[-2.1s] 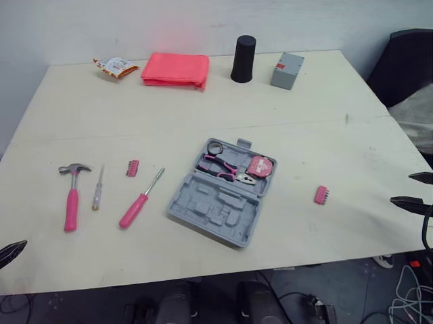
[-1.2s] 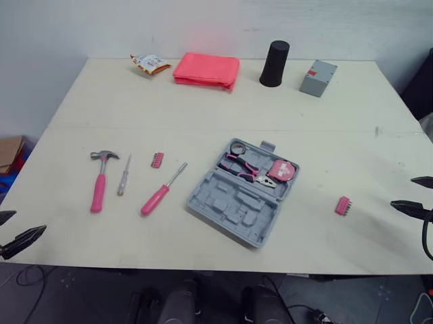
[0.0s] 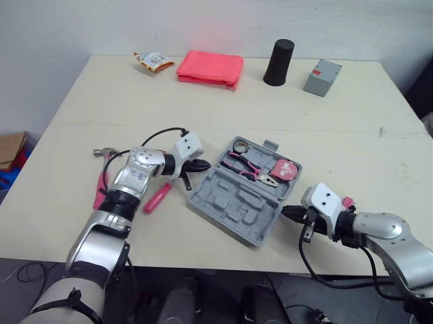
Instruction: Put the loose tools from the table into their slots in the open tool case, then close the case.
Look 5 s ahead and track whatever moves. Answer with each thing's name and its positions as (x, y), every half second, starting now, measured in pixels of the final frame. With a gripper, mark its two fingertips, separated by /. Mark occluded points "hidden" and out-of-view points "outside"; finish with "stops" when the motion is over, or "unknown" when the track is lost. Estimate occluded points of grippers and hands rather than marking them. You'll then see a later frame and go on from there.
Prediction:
grey plastic tool case: (246, 191) (251, 198) (253, 203) stops
clear thin tester screwdriver: hidden (128, 173) (127, 173) (127, 174) (127, 174) (123, 175) (124, 173) (124, 173) (137, 158) (174, 174) (211, 191)
left gripper: (210, 164)/(211, 166) (216, 181)/(217, 183) (207, 191)/(208, 193) (134, 206)/(144, 211) (22, 232)/(48, 243) (43, 206)/(74, 213) (104, 186)/(134, 188) (119, 180)/(133, 180) (131, 165)/(137, 168) (165, 177)/(170, 181) (200, 189)/(203, 194)
right gripper: (281, 211)/(282, 209) (287, 202)/(287, 199) (297, 199)/(298, 197) (336, 204)/(344, 196) (393, 211)/(413, 193) (354, 197)/(372, 172) (249, 187)/(256, 148) (237, 188)/(240, 148) (244, 190)/(247, 149) (258, 204)/(263, 167) (271, 217)/(279, 184)

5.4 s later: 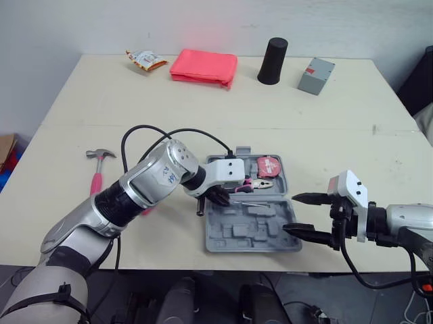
grey plastic tool case: (250, 203) (250, 202) (249, 201) (248, 200) (247, 200) (246, 200) (244, 200) (242, 200) (240, 200) (242, 200) (244, 200)
clear thin tester screwdriver: (240, 204) (240, 203) (240, 201) (239, 201) (238, 201) (237, 202) stops
pink-handled claw hammer: (97, 179) (98, 179) (98, 178) (99, 178) (97, 180) (96, 181) (95, 183) (93, 184) (90, 186) (92, 183) (94, 177)
pink screwdriver bit holder: hidden hidden hidden (156, 159) (155, 160) (154, 161) (152, 161) (150, 162) (147, 162) (150, 161) (151, 161)
left gripper: (228, 198)/(229, 205) (232, 199)/(233, 204) (236, 199)/(237, 203) (227, 200)/(230, 203) (165, 205)/(177, 208) (104, 209)/(124, 214) (59, 210)/(86, 217) (86, 197)/(113, 209) (106, 190)/(132, 202) (72, 195)/(98, 192) (88, 190)/(97, 190)
right gripper: (282, 227)/(292, 198) (280, 226)/(290, 195) (278, 224)/(288, 192) (283, 222)/(293, 190) (314, 220)/(327, 192) (344, 218)/(361, 195) (363, 214)/(381, 193) (332, 203)/(345, 175) (286, 200)/(290, 164) (260, 204)/(262, 162) (257, 194)/(255, 150)

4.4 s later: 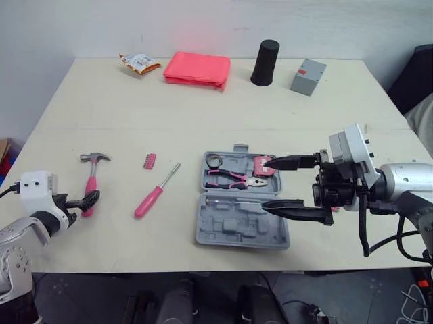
pink-handled claw hammer: (91, 183) (93, 182) (98, 157) (165, 182) (233, 207) (243, 212) (243, 214) stops
left gripper: (68, 195)/(99, 192) (88, 195)/(96, 194) (90, 170)/(100, 171) (154, 188)/(161, 192) (219, 205)/(221, 213) (227, 206)/(229, 216) (237, 202)/(238, 220) (245, 206)/(245, 215) (248, 210)/(248, 214) (249, 212)/(249, 216) (199, 212)/(206, 217)
right gripper: (261, 206)/(263, 165) (256, 194)/(255, 150) (258, 192)/(254, 148) (276, 211)/(276, 171) (293, 230)/(298, 193) (293, 228)/(299, 193) (290, 227)/(296, 192) (289, 227)/(295, 192) (287, 227)/(295, 194) (287, 226)/(296, 195) (314, 226)/(326, 198)

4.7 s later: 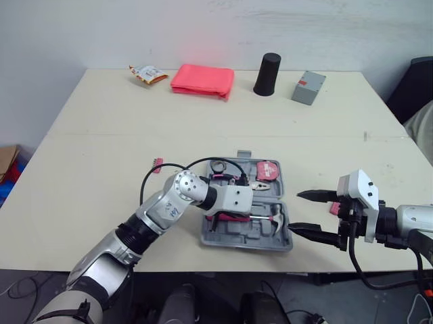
pink screwdriver bit holder: (157, 165) (155, 164) (152, 163) (151, 163) (150, 162) (151, 161) (150, 162) (176, 181) (210, 209) (210, 225) (214, 224)
left gripper: (249, 213)/(249, 217) (166, 211)/(178, 217) (82, 209)/(106, 218) (78, 189)/(106, 198) (121, 165)/(147, 170) (139, 166)/(160, 168) (142, 163)/(157, 166) (171, 178)/(179, 186) (208, 204)/(209, 217) (208, 220)/(208, 232) (212, 218)/(213, 230)
right gripper: (288, 226)/(296, 195) (332, 225)/(346, 199) (375, 224)/(396, 204) (335, 208)/(353, 182) (254, 186)/(266, 151) (240, 189)/(250, 152) (240, 190)/(251, 153) (250, 205)/(259, 168) (264, 226)/(269, 189) (263, 232)/(268, 195) (263, 230)/(269, 194)

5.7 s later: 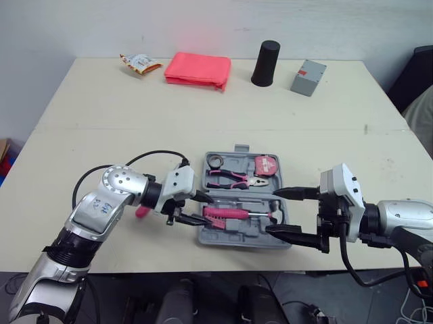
grey plastic tool case: (244, 200) (243, 200) (241, 200) (240, 201) (238, 202) (240, 202) (238, 202) (238, 202) (235, 200) stops
clear thin tester screwdriver: (235, 202) (234, 202) (232, 202) (231, 203) (229, 204) (230, 204) (229, 205) (229, 204) (226, 202) stops
pink-handled claw hammer: (243, 214) (241, 214) (240, 214) (238, 215) (237, 216) (238, 216) (237, 217) (237, 217) (234, 215) stops
pink screwdriver bit holder: (214, 222) (214, 223) (213, 224) (212, 225) (210, 226) (211, 227) (210, 228) (209, 228) (207, 226) stops
left gripper: (214, 201)/(213, 223) (215, 208)/(214, 222) (216, 215)/(215, 222) (215, 218)/(215, 222) (214, 220)/(214, 224) (214, 222)/(214, 225) (182, 204)/(187, 213) (99, 199)/(117, 213) (136, 187)/(149, 215) (220, 176)/(219, 217) (248, 174)/(243, 219)
right gripper: (265, 229)/(272, 193) (263, 228)/(271, 192) (262, 226)/(270, 190) (261, 225)/(269, 189) (261, 224)/(268, 189) (260, 222)/(267, 186) (286, 216)/(297, 183) (359, 220)/(381, 195) (344, 214)/(373, 200) (307, 204)/(335, 198) (305, 201)/(332, 199)

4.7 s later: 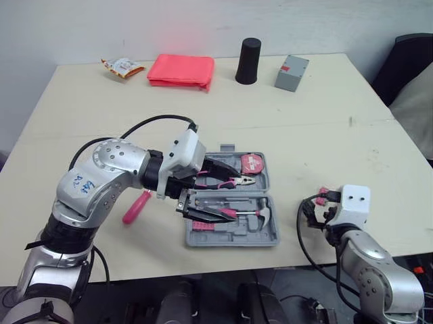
pink screwdriver bit holder: (323, 196) (325, 198) (327, 197) (325, 192) (299, 185) (242, 222) (242, 223) stops
left gripper: (242, 176)/(237, 219) (249, 173)/(244, 218) (245, 170)/(241, 215) (245, 170)/(240, 214) (235, 176)/(232, 220) (202, 202)/(202, 241) (203, 205)/(202, 244) (204, 207)/(203, 247) (206, 206)/(205, 246) (208, 202)/(207, 242) (207, 199)/(207, 238)
right gripper: (304, 201)/(332, 198) (309, 201)/(333, 199) (321, 202)/(337, 199) (315, 197)/(338, 193) (297, 193)/(307, 185) (247, 228)/(248, 215) (246, 229)/(247, 216) (246, 230)/(246, 215) (245, 232)/(244, 206) (245, 227)/(245, 213) (243, 224)/(243, 220)

